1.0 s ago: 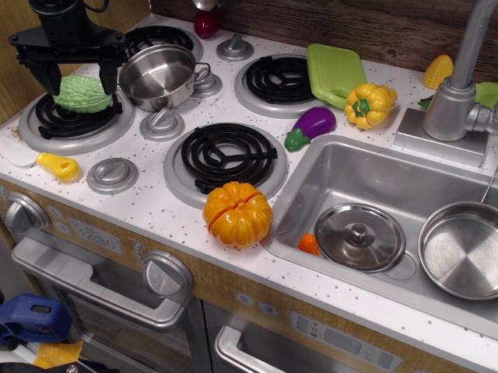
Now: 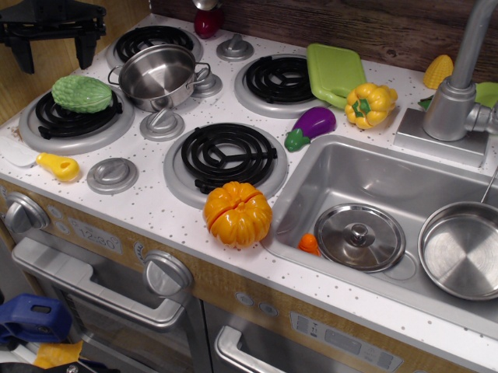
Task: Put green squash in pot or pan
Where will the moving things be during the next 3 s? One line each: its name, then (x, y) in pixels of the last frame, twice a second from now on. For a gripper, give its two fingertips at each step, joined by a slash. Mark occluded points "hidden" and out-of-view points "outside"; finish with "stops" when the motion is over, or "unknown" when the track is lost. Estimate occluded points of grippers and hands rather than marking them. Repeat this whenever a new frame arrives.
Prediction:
green bumpy squash: (82, 94) (82, 94) (81, 95) (83, 93) (86, 79) (132, 52) (164, 71)
black robot gripper: (30, 73)/(86, 68) (43, 83)/(93, 74) (51, 95)/(100, 82) (61, 104)/(108, 90) (64, 92)/(109, 80) (113, 65)/(155, 52) (141, 85)/(187, 72)

